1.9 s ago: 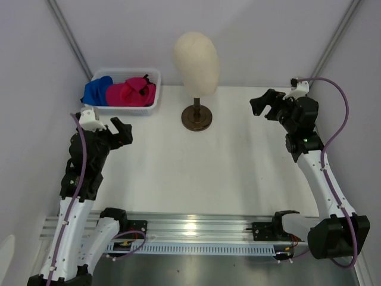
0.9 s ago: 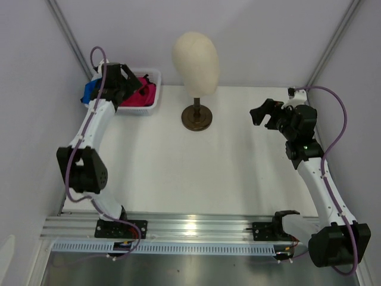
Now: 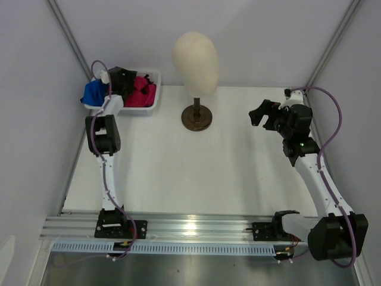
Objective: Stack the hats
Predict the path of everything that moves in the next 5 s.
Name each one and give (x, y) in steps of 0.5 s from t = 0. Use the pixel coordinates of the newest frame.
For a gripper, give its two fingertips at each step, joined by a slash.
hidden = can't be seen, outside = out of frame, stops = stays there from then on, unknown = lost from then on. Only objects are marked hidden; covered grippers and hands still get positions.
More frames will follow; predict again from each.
pink baseball cap: (135, 92) (134, 90) (136, 85) (147, 67) (164, 115) (181, 136) (187, 140) (196, 135) (199, 132) (197, 130) (195, 107)
robot's left gripper: (134, 85)/(136, 72) (138, 80)/(138, 80) (139, 66)/(139, 66) (139, 50)/(139, 50) (161, 96)/(161, 96) (175, 115)/(175, 115) (185, 120)/(185, 120) (161, 124)/(180, 125) (178, 131)/(197, 141) (199, 139)/(199, 139) (184, 91)/(184, 91)
robot's right gripper: (250, 113)/(268, 115) (252, 108)/(271, 110) (250, 94)/(267, 94) (232, 101)/(246, 98) (211, 118)/(224, 108) (203, 134)/(214, 121) (192, 138)/(196, 133) (201, 126)/(201, 126) (203, 123)/(203, 123) (204, 122)/(205, 122) (247, 94)/(261, 101)

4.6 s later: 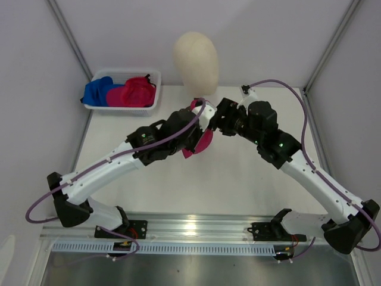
pink baseball cap: (196, 129) (195, 98) (193, 68) (193, 55) (199, 61) (205, 71) (186, 43) (163, 33) (176, 33) (186, 45) (199, 49)
robot's left gripper: (198, 135)/(198, 135) (175, 72)/(175, 72) (193, 47)/(193, 47) (203, 48)/(203, 48) (211, 56)/(211, 56) (201, 63)/(210, 71) (101, 71)/(126, 63) (108, 86)/(133, 79) (115, 92)/(139, 86) (117, 91)/(142, 86) (123, 92)/(146, 87)
robot's right gripper: (199, 118)/(212, 122) (260, 91)/(272, 96) (238, 67)/(240, 74) (226, 67)/(220, 81) (221, 71)/(215, 84) (217, 72)/(217, 72) (229, 20)/(229, 20) (178, 26)/(178, 26) (194, 24)/(194, 24) (201, 38)/(201, 38) (223, 47)/(223, 47)

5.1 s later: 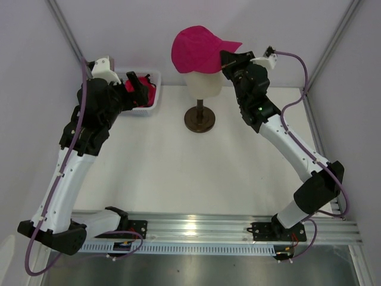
pink baseball cap: (202, 50) (204, 54) (206, 58) (208, 61) (206, 64) (206, 64) (206, 63) (206, 60) (205, 57) (204, 54) (205, 58)
robot's left gripper: (123, 92)/(146, 87) (124, 92)/(147, 88) (125, 94)/(148, 90) (128, 97)/(151, 93) (129, 98)/(151, 94) stops
robot's right gripper: (224, 51)/(224, 51) (230, 70)/(230, 70) (230, 71)/(233, 82) (246, 53)/(250, 66) (236, 73)/(239, 80) (249, 77)/(255, 90) (230, 84)/(233, 95) (234, 67)/(234, 67) (234, 62)/(234, 62) (234, 55)/(234, 55) (235, 66)/(235, 66)

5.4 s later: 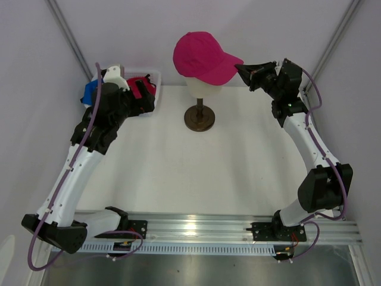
blue baseball cap: (97, 92) (97, 92) (97, 92) (97, 92) (98, 90) (102, 83) (102, 58) (136, 79) (141, 94) (146, 104) (141, 104)
robot's left gripper: (130, 101)/(152, 96) (118, 98)/(140, 91) (115, 89)/(132, 80) (91, 86)/(109, 79) (98, 93)/(107, 92) (100, 87)/(100, 87) (83, 52)/(83, 52) (125, 80)/(125, 80) (124, 100)/(124, 100) (136, 109)/(136, 109) (139, 115)/(140, 115)
robot's right gripper: (236, 66)/(236, 66) (238, 70)/(241, 88) (242, 124)/(254, 131) (238, 123)/(251, 129) (229, 119)/(242, 126) (221, 119)/(234, 126) (210, 112)/(222, 117) (202, 78)/(210, 89) (169, 88)/(180, 101) (142, 98)/(158, 111) (147, 103)/(147, 103)

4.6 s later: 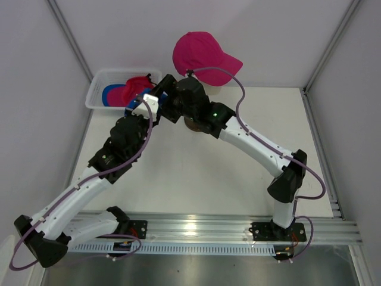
pink baseball cap: (205, 59) (205, 59) (205, 59) (205, 59) (205, 59) (205, 60) (206, 62) (206, 64) (212, 67) (209, 65) (208, 65)
blue baseball cap: (145, 104) (140, 104) (140, 74) (145, 39) (169, 24) (183, 43) (193, 50) (204, 58) (212, 67) (209, 62) (210, 63)
robot's left gripper: (138, 110)/(138, 110) (127, 112)/(148, 118) (67, 112)/(95, 107) (101, 118)/(124, 113) (114, 113)/(136, 108) (124, 108)/(144, 105) (131, 106)/(149, 103) (134, 107)/(152, 104) (143, 107)/(160, 103) stops
robot's right gripper: (142, 97)/(157, 110) (146, 104)/(146, 104) (144, 110)/(144, 110) (172, 44)/(172, 44) (186, 27)/(186, 27) (198, 46)/(198, 46) (218, 37)/(218, 37) (225, 63)/(225, 63) (236, 82)/(236, 82) (232, 71)/(232, 71) (238, 71)/(238, 71)

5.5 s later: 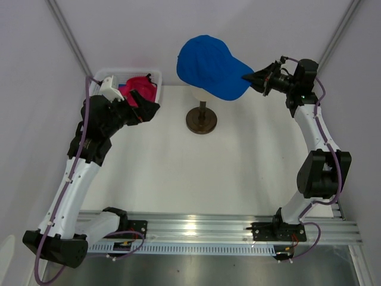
pink baseball cap: (210, 66) (207, 66) (207, 65) (206, 64) (204, 62) (202, 60) (200, 57) (203, 57) stops
blue baseball cap: (213, 67) (208, 66) (208, 66) (206, 65) (205, 62) (204, 59) (201, 55) (203, 56) (204, 57) stops
mannequin head on wooden stand: (204, 83) (202, 83) (202, 83) (201, 82) (200, 79) stops
robot's left gripper: (140, 108)/(158, 104) (138, 109)/(156, 105) (138, 110)/(156, 107) (137, 110)/(155, 107) (136, 110)/(155, 107) (137, 110)/(155, 107) (137, 111)/(155, 108) (137, 112)/(156, 109) (137, 113)/(155, 110) (124, 114)/(141, 106) (118, 103)/(133, 92)
robot's right gripper: (243, 77)/(243, 79) (244, 75)/(247, 89) (237, 86)/(242, 97) (234, 77)/(237, 85) (234, 69)/(234, 69) (232, 66)/(232, 66) (229, 62)/(229, 62) (231, 61)/(231, 61) (231, 62)/(231, 62) (235, 58)/(241, 76) (256, 88)/(268, 98)

